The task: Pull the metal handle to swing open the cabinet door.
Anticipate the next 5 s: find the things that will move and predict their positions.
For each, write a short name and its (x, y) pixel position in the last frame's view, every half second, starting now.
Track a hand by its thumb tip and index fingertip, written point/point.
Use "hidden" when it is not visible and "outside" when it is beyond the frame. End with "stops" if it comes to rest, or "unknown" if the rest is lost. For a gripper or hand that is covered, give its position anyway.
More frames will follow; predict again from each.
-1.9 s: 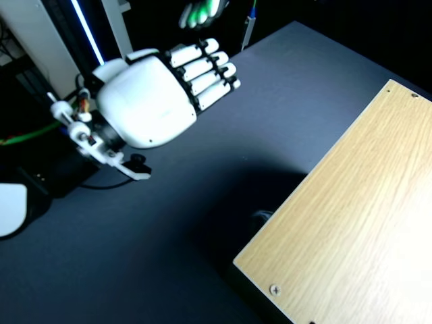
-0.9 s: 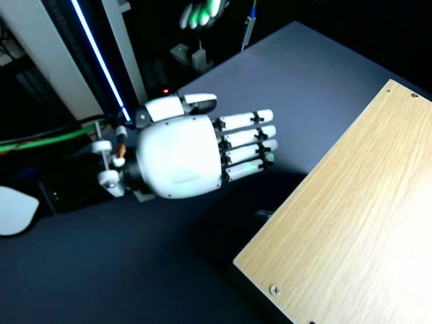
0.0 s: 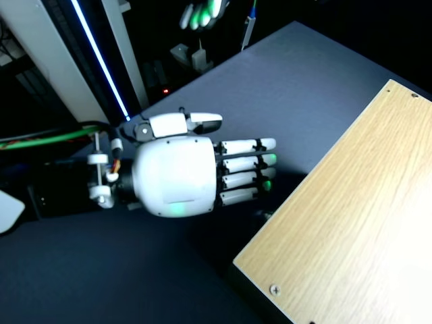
left white robot hand: (221, 121)/(275, 143) (225, 119)/(285, 148) (210, 122)/(276, 157) (195, 132)/(256, 170) (192, 148)/(247, 189) (192, 166)/(242, 210) (192, 183)/(237, 231) (202, 182)/(243, 227) (216, 197)/(252, 239) (223, 199)/(256, 242) (228, 191)/(260, 234)

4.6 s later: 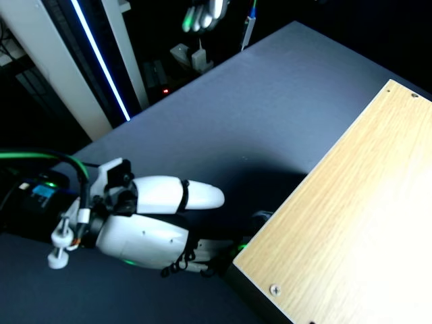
reddish-brown cabinet door with metal handle: (292, 197) (292, 197) (292, 197) (278, 183) (269, 173) (269, 171) (278, 187) stops
left white robot hand: (223, 198)/(257, 242) (229, 189)/(261, 232) (227, 186)/(261, 229) (212, 167)/(241, 210) (199, 151)/(228, 196) (190, 147)/(223, 190) (185, 156)/(227, 194) (184, 160)/(226, 200) (178, 164)/(219, 202) (169, 172)/(209, 208) (160, 186)/(199, 221)

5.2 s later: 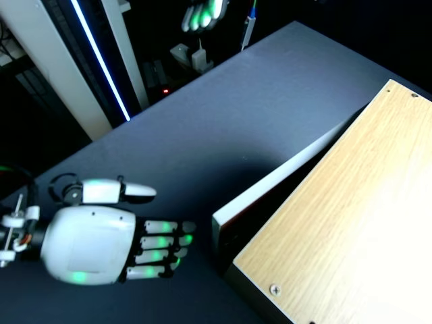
reddish-brown cabinet door with metal handle: (278, 187) (278, 187) (278, 187) (278, 187) (278, 187) (272, 174) (266, 162) (265, 157) (264, 152) (263, 147) (263, 145)
left white robot hand: (156, 193)/(195, 227) (161, 219)/(199, 252) (171, 238)/(213, 280) (178, 231)/(220, 272) (186, 221)/(219, 264) (189, 207)/(226, 246) (192, 192)/(231, 227) (191, 177)/(232, 209) (190, 162)/(235, 192) (188, 148)/(239, 178) (185, 139)/(238, 170)
right white robot hand: (224, 12)/(212, 24) (224, 12)/(212, 24) (220, 12)/(206, 20) (214, 15)/(200, 15) (215, 15)/(201, 16) (216, 15)/(203, 17) (218, 15)/(205, 19) (219, 14)/(206, 20) stops

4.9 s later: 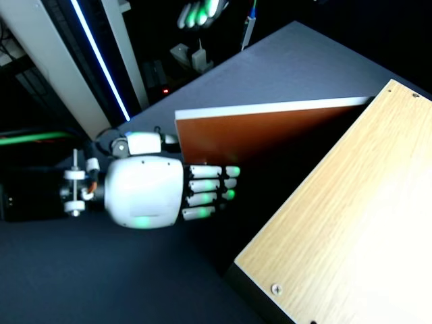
reddish-brown cabinet door with metal handle: (263, 145) (263, 145) (263, 143) (263, 140) (266, 127) (271, 116) (274, 110) (275, 109) (279, 105) (282, 103) (286, 100)
left white robot hand: (185, 140)/(239, 171) (182, 134)/(236, 164) (172, 129)/(230, 157) (162, 121)/(219, 150) (165, 102)/(221, 126) (172, 90)/(226, 112) (179, 84)/(231, 103) (181, 75)/(232, 90) (180, 71)/(231, 81) (185, 71)/(233, 77) (191, 70)/(237, 73)

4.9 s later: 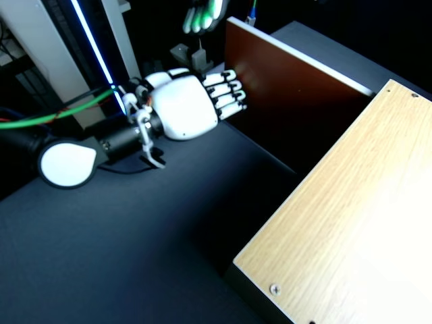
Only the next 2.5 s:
reddish-brown cabinet door with metal handle: (285, 101) (290, 98) (293, 96) stops
left white robot hand: (188, 71)/(235, 74) (201, 68)/(246, 70) (209, 67)/(254, 70) (213, 69)/(258, 72) (214, 83)/(262, 87) (202, 73)/(258, 72)

